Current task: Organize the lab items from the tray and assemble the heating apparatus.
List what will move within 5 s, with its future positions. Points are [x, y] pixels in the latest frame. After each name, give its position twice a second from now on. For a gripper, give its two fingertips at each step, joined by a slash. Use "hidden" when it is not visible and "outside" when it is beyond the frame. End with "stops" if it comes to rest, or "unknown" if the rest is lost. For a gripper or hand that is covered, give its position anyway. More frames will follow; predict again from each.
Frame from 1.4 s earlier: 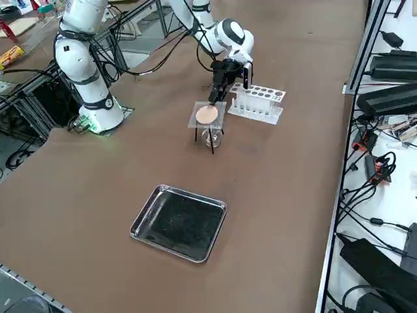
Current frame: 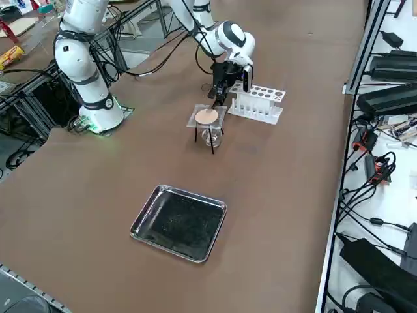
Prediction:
gripper: [210, 97]/[213, 112] [210, 98]/[213, 112] [209, 99]/[212, 112] [210, 97]/[215, 109] [211, 90]/[216, 100] [210, 69]/[216, 77] [207, 58]/[214, 64] [203, 63]/[211, 61] [199, 68]/[211, 60] [196, 76]/[211, 62] [201, 68]/[218, 49]

